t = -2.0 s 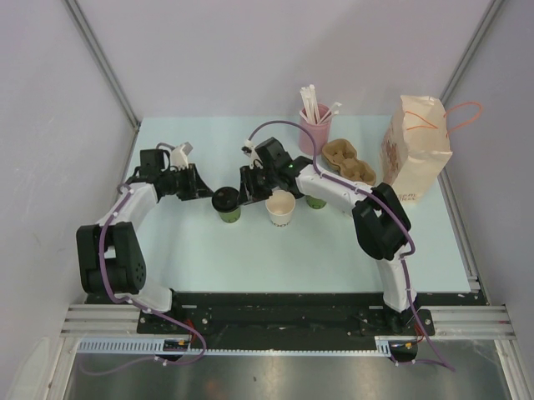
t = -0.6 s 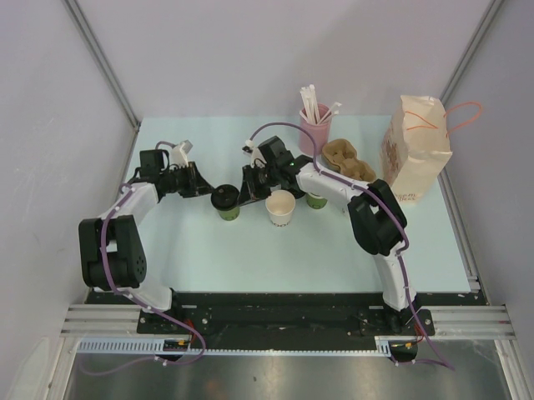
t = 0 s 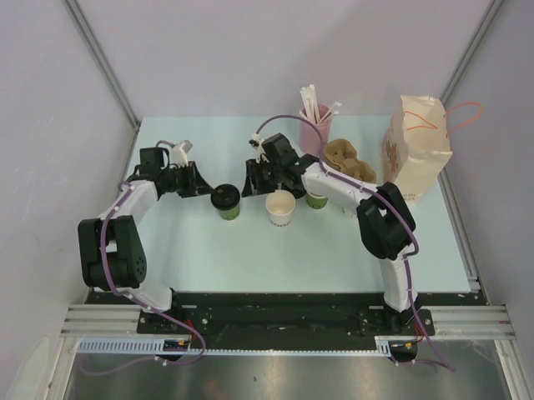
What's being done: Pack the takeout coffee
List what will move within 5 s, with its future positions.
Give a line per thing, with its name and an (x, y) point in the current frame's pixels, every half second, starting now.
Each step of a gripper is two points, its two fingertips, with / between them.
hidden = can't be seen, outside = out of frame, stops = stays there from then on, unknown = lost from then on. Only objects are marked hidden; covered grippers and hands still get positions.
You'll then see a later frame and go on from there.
black cup lid: (294, 182) (294, 182) (294, 182) (294, 182) (294, 182) (294, 181) (294, 174) (290, 165) (284, 185) (280, 199) (280, 199)
robot's left gripper: (211, 192)/(214, 191) (205, 187)/(215, 186) (195, 181)/(208, 179) (189, 180)/(203, 179) (187, 180)/(202, 179) (187, 180)/(202, 179) (187, 180)/(202, 179) (189, 176)/(204, 176) (228, 173)/(240, 175) (252, 195)/(260, 196) (256, 197)/(264, 198)
robot's right gripper: (243, 195)/(250, 194) (274, 161)/(286, 157) (296, 164)/(304, 155) (292, 174)/(296, 163) (292, 178)/(294, 171) (292, 176)/(293, 174) (295, 163)/(296, 161) (292, 156)/(294, 155) (294, 184)/(297, 183) (285, 188)/(288, 187) (285, 192)/(288, 191)

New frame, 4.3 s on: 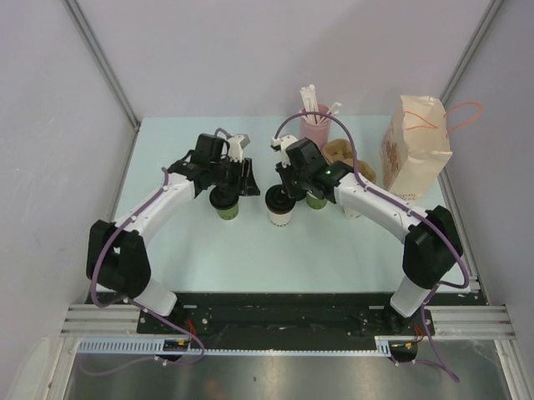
white paper cup: (280, 208) (281, 208) (281, 208) (282, 208) (282, 208) (282, 208) (280, 209) (265, 217) stops
black cup lid: (279, 198) (280, 199) (281, 200) (281, 201) (282, 201) (282, 201) (279, 202) (265, 211) stops
robot's left gripper: (249, 191)/(259, 193) (255, 196)/(263, 197) (258, 200)/(266, 201) (263, 200)/(269, 200) (268, 202)/(269, 202) (269, 202)/(269, 202) (265, 201)/(268, 202) (256, 195)/(265, 198) stops
robot's right gripper: (286, 189)/(288, 187) (286, 190)/(288, 188) (285, 192)/(288, 191) (286, 192)/(289, 191) (286, 193)/(288, 191) (286, 193)/(289, 192) (284, 193)/(287, 192) (269, 199)/(272, 198) (264, 203)/(274, 197) (268, 202)/(281, 196) (270, 221)/(284, 221)

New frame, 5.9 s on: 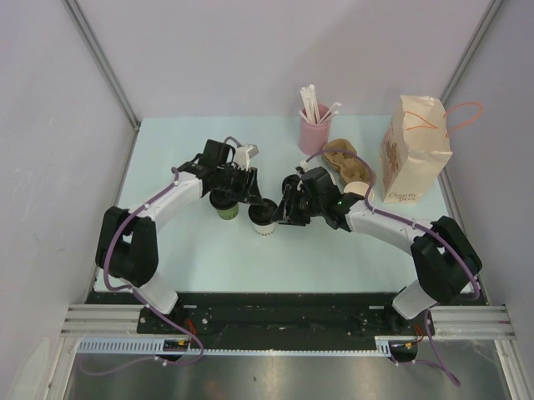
robot's left gripper: (255, 201)/(263, 203) (255, 202)/(261, 203) (256, 202)/(261, 203) (253, 201)/(261, 203) (253, 193)/(265, 197) (240, 176)/(254, 182) (203, 176)/(227, 186) (207, 177)/(221, 185) (214, 174)/(224, 183) stops
robot's right gripper: (271, 219)/(279, 221) (272, 220)/(275, 221) (272, 220)/(274, 221) (273, 218)/(282, 220) (282, 209)/(295, 210) (272, 222)/(285, 214) (265, 209)/(287, 193) (261, 190)/(270, 171) (260, 204)/(263, 186) (258, 204)/(259, 192) (260, 199)/(260, 198)

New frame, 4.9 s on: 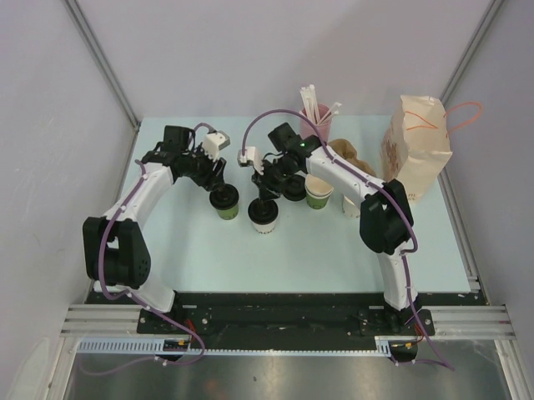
green cup with black lid: (225, 202) (225, 202) (225, 202) (225, 202) (225, 202) (226, 195) (228, 175) (230, 159) (235, 163) (239, 166) (239, 166)
white paper cup: (263, 217) (260, 208) (273, 155) stops
black cup lid: (263, 210) (260, 198) (274, 148) stops
robot's left gripper: (214, 176)/(224, 185) (214, 176)/(224, 185) (212, 176)/(222, 185) (212, 176)/(222, 185) (213, 177)/(222, 185) (218, 185)/(219, 186) (221, 172)/(221, 172) (221, 146)/(221, 146) (221, 148)/(231, 152) (215, 141)/(234, 150) (211, 136)/(231, 147)
robot's right gripper: (260, 201)/(260, 196) (263, 186)/(263, 186) (282, 140)/(282, 140) (286, 142)/(286, 142) (276, 145)/(289, 139) (277, 135)/(292, 128) (289, 135)/(305, 128) (310, 135)/(327, 128) (328, 137)/(357, 130) (393, 125)/(425, 126) (406, 143)/(408, 143)

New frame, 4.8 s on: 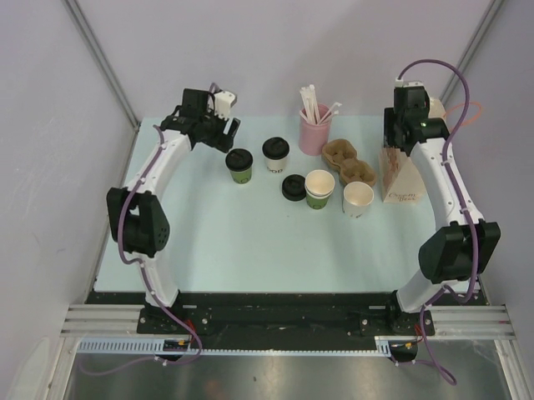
paper bag with orange handles: (415, 150) (410, 135) (392, 94) (285, 117) (243, 195) (243, 220) stops
robot's left gripper: (211, 135)/(232, 145) (207, 138)/(228, 149) (190, 158)/(212, 170) (146, 171)/(173, 177) (140, 177)/(167, 181) (143, 179)/(170, 184) (148, 177)/(175, 183) (163, 168)/(189, 178) (163, 171)/(189, 181) (158, 172)/(185, 181) (158, 172)/(185, 182)
robot's right gripper: (396, 141)/(415, 141) (417, 139)/(417, 139) (391, 101)/(391, 101) (266, 167)/(266, 167) (251, 206)/(251, 206) (253, 229)/(253, 229) (234, 226)/(252, 199) (373, 137)/(398, 138) (374, 169)/(386, 170) (370, 168)/(380, 167) (370, 171)/(374, 170)

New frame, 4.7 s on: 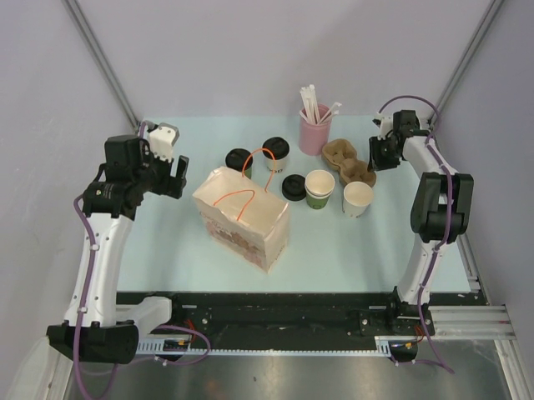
brown pulp cup carrier: (349, 162) (349, 162) (349, 162) (349, 162) (349, 162) (349, 162) (349, 162) (349, 162) (351, 159) (358, 138) (333, 110)
robot's left gripper: (158, 172)/(185, 181) (158, 172)/(185, 182) (158, 172)/(184, 182) (158, 172)/(185, 182) (159, 171)/(185, 182) (159, 171)/(185, 183) (160, 172)/(186, 183) (160, 172)/(186, 183) (161, 172)/(186, 183) (165, 168)/(190, 180) (189, 165)/(209, 176)
robot's right gripper: (369, 170)/(377, 169) (370, 172)/(375, 171) (371, 171)/(372, 171) (371, 167)/(371, 167) (340, 161)/(349, 157) (333, 164)/(341, 157) (335, 165)/(339, 161) (337, 161)/(338, 161) (345, 152)/(345, 151) (355, 132)/(356, 131) (318, 92)/(319, 91)

